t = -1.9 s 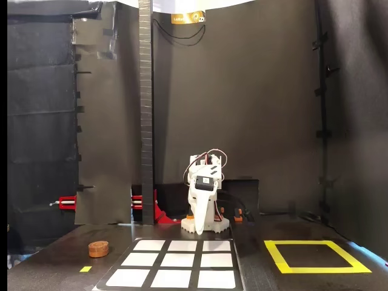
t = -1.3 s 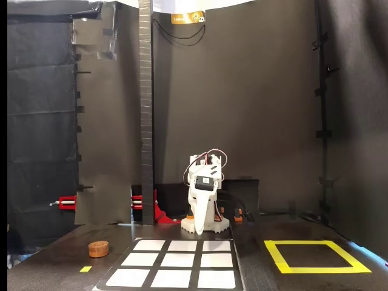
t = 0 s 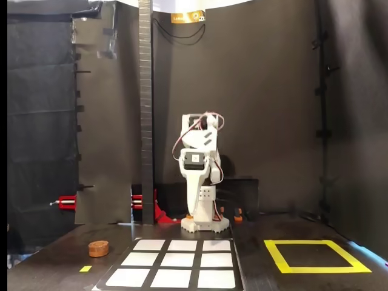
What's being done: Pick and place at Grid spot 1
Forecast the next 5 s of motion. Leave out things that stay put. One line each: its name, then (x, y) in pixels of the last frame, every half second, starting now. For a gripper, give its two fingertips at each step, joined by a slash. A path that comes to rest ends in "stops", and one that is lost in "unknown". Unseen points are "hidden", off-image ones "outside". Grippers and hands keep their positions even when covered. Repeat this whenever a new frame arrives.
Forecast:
brown wooden disc: (98, 249) (98, 249) (98, 249) (98, 249) (98, 249) (98, 249) (96, 249) (103, 225) (120, 212) (172, 209) (200, 209)
gripper: (180, 215)/(180, 215) (166, 227)/(166, 227) (127, 221)/(127, 221) (86, 215)/(86, 215) (82, 216)/(109, 228) (79, 253)/(105, 266) (80, 261)/(91, 266) (84, 238)/(95, 243) (100, 217)/(111, 221) (154, 219)/(161, 225) (186, 218)/(183, 225)

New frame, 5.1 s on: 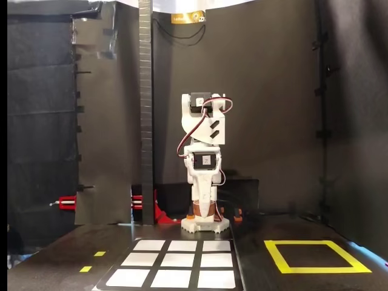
brown wooden disc: (204, 209) (216, 258) (218, 269) (219, 273) stops
gripper: (186, 219)/(182, 225) (195, 275)/(193, 288) (196, 287)/outside (195, 269)/outside (189, 208)/(184, 215) (184, 205)/(184, 205) (181, 187)/(181, 187) (187, 208)/(187, 208) (190, 229)/(190, 228) (187, 229)/(187, 228) (187, 229)/(187, 228)

